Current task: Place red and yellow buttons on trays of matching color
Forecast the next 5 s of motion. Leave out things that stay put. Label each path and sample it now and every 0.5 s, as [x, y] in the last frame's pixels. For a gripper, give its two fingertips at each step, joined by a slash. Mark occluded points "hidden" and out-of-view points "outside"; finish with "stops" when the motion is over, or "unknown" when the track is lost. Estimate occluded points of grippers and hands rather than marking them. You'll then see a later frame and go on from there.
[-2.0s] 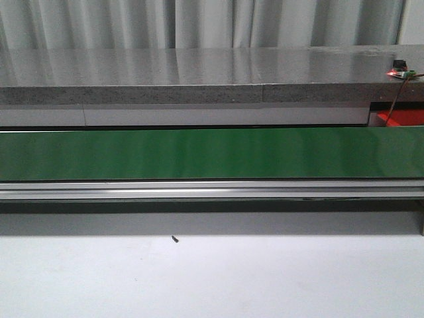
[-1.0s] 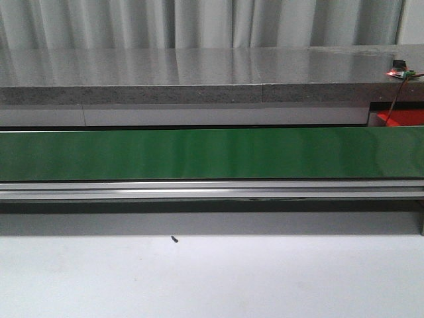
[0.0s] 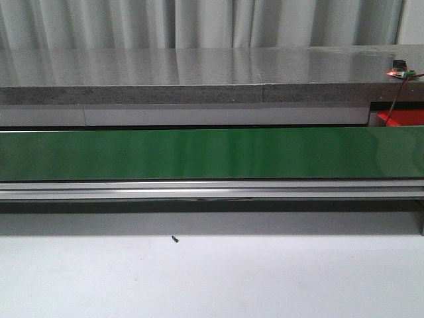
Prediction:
yellow mushroom push button: hidden hidden hidden hidden hidden [41, 130] [56, 130] [79, 129] [104, 129] [128, 129] [151, 129]

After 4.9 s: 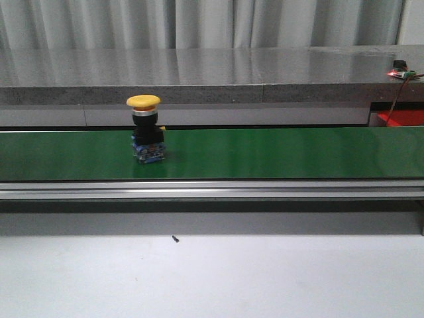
yellow mushroom push button: [146, 129] [170, 129] [193, 129] [219, 129] [244, 128] [267, 128] [290, 128] [317, 122] [364, 98] [411, 74] hidden
red mushroom push button: hidden hidden [1, 144] [9, 132] [25, 126] [46, 126] [67, 126] [88, 126] [113, 126] [138, 125] [163, 125]
robot's right gripper: outside outside outside outside outside outside [357, 75]/[404, 71] [301, 105]/[339, 99] [304, 124]/[325, 119] [380, 64]/[404, 62] outside

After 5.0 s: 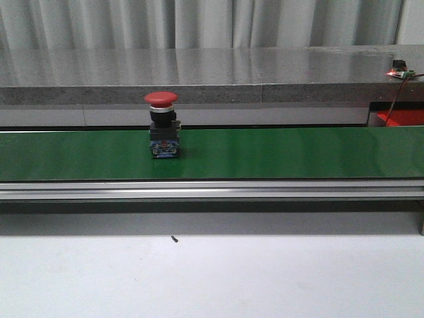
red mushroom push button: [163, 125] [186, 125] [209, 125] [233, 124] [257, 124] [280, 123] [303, 123] [323, 123] [345, 115] [407, 90] hidden
robot's right gripper: outside outside outside outside outside [380, 110]/[416, 109] [325, 109]/[355, 106] [312, 119]/[340, 115] [320, 110]/[340, 107] [410, 83]/outside outside

